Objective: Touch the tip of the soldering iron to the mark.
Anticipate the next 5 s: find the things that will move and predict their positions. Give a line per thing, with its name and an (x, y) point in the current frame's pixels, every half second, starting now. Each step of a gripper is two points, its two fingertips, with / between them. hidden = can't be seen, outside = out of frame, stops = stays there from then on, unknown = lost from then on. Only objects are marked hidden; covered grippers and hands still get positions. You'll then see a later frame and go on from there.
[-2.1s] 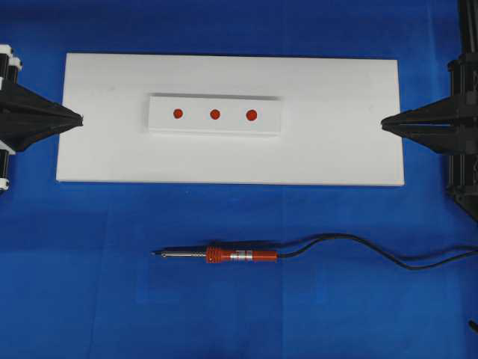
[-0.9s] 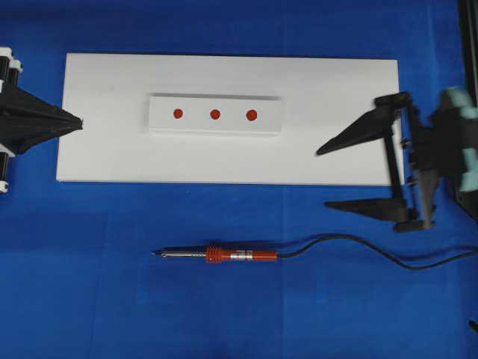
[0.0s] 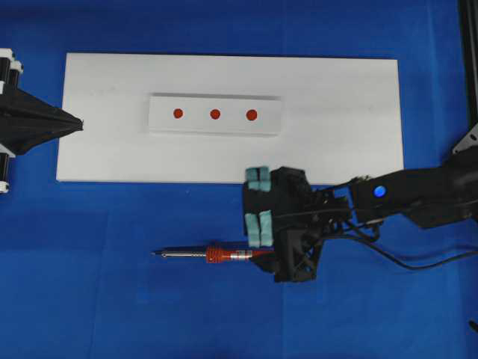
red-handled soldering iron: (217, 255) (217, 255) (217, 255) (218, 254) (231, 244) (241, 219) (239, 156) (242, 98) (245, 92) (271, 101) (268, 102)
robot's right gripper: (249, 264)/(251, 217) (231, 278)/(235, 233) (228, 265)/(229, 249) (226, 262)/(226, 256) (244, 249)/(244, 242) (255, 237)/(255, 230) (251, 164)/(252, 157) (255, 106)/(256, 99) (258, 101)/(259, 94) (286, 106)/(287, 99) (283, 106)/(284, 99)

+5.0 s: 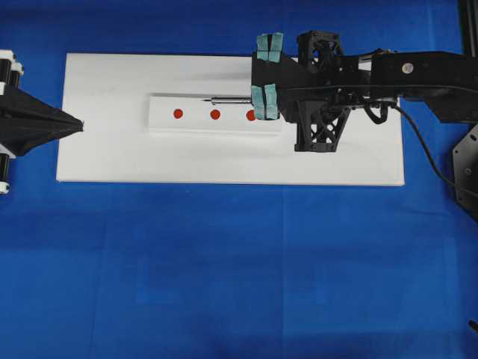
red-handled soldering iron: (268, 102) (257, 105) (239, 111) (235, 112) (235, 111) (234, 111) (234, 104) (235, 95) (241, 89) (273, 97) (293, 100)
robot's right gripper: (283, 106)/(284, 99) (271, 110)/(272, 104) (253, 115)/(254, 109) (250, 117)/(251, 110) (250, 116)/(251, 109) (251, 115)/(251, 109) (249, 115)/(250, 108) (248, 105)/(248, 99) (252, 93)/(253, 86) (288, 101)/(289, 94) (308, 104)/(309, 97)

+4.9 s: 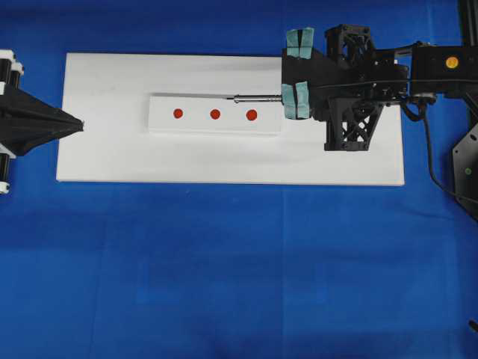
red-handled soldering iron: (294, 99) (288, 105) (278, 107) (274, 109) (270, 111) (270, 111) (270, 112) (271, 112) (274, 96) (286, 66) (311, 76)
robot's right gripper: (308, 104)/(309, 97) (304, 109)/(305, 103) (292, 111)/(292, 104) (288, 114)/(288, 108) (288, 115)/(288, 109) (288, 115)/(288, 109) (288, 116)/(288, 110) (288, 117)/(289, 110) (291, 104)/(292, 97) (304, 69)/(305, 62) (326, 80)/(327, 73)

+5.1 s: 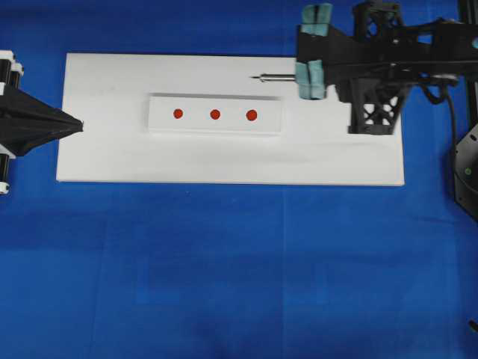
red-handled soldering iron: (317, 79) (328, 86) (315, 108) (308, 113) (307, 114) (307, 114) (307, 114) (307, 114) (311, 94) (327, 74) (334, 105)
robot's right gripper: (338, 83)/(340, 76) (349, 89)/(350, 82) (334, 115)/(334, 108) (325, 117)/(326, 111) (326, 118)/(327, 111) (326, 118)/(327, 111) (326, 118)/(327, 111) (326, 118)/(326, 112) (327, 102)/(328, 96) (352, 76)/(354, 68) (350, 103)/(352, 96)

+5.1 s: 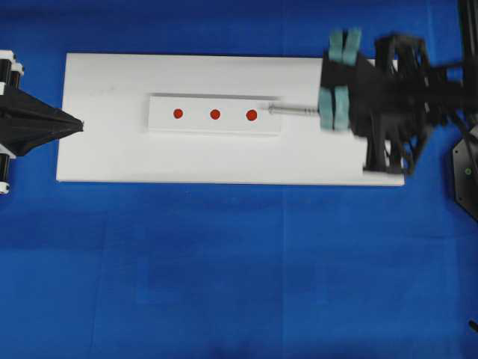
red-handled soldering iron: (335, 113) (343, 202) (340, 219) (265, 224) (221, 231) (220, 241) (219, 251) (219, 254) (219, 255) (222, 260) (223, 260)
robot's right gripper: (351, 120)/(353, 112) (360, 209)/(361, 201) (356, 228)/(358, 220) (288, 235)/(289, 228) (235, 235)/(236, 227) (234, 243)/(236, 236) (235, 259)/(237, 253) (234, 261)/(236, 254) (232, 270)/(236, 245) (233, 277)/(242, 229) (260, 259)/(271, 204)

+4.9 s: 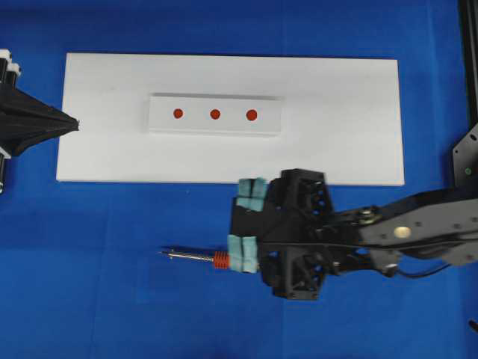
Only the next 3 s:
robot's right gripper: (253, 262)/(264, 208) (261, 238)/(272, 183) (244, 146)/(258, 94) (282, 131)/(297, 77) (378, 118)/(392, 62) (412, 132)/(422, 79) (413, 139)/(422, 90)

